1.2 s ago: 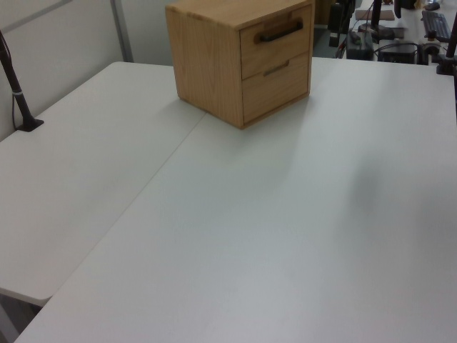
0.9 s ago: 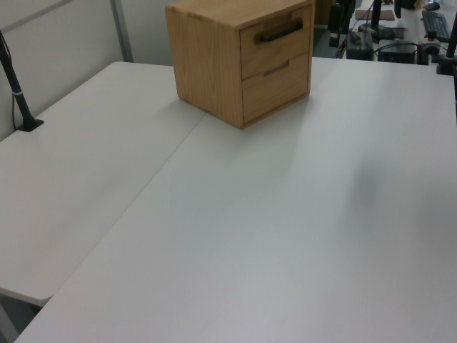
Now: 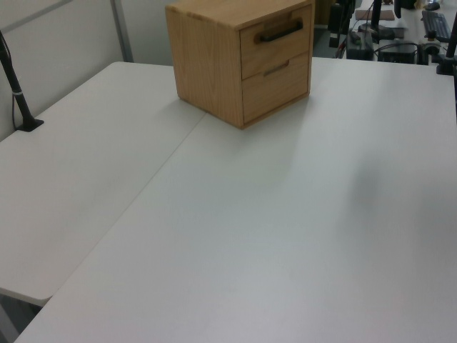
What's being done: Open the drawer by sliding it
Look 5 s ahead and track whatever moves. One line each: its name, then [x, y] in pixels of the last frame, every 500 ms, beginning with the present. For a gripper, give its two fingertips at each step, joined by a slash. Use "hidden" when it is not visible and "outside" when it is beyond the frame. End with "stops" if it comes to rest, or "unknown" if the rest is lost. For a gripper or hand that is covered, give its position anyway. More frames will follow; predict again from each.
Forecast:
wooden drawer with black handle: [253, 36] [253, 36] [253, 36] [253, 36] [253, 36] [253, 36] [253, 36] [253, 36] [253, 36] [257, 37] [268, 41]
gripper: [343, 35]/[334, 47] [343, 36]/[334, 48] [340, 35]/[317, 42] [332, 33]/[300, 25] [308, 30]/[288, 18] [296, 26]/[285, 16] [291, 33]/[281, 24] [288, 40]/[279, 31] [285, 38]/[281, 34] [287, 38]/[283, 34] [306, 43]/[301, 41]

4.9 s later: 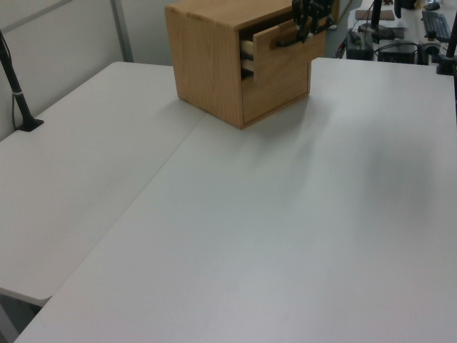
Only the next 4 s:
wooden drawer with black handle: [266, 40] [281, 45] [291, 50] [295, 52] stops
gripper: [302, 42]/[297, 39] [320, 48]/[315, 46] [335, 54]/[329, 53] [346, 56]/[333, 55] [361, 61]/[326, 62] [366, 44]/[330, 43] [379, 25]/[344, 26] [375, 22]/[355, 31] [349, 27]/[334, 38]

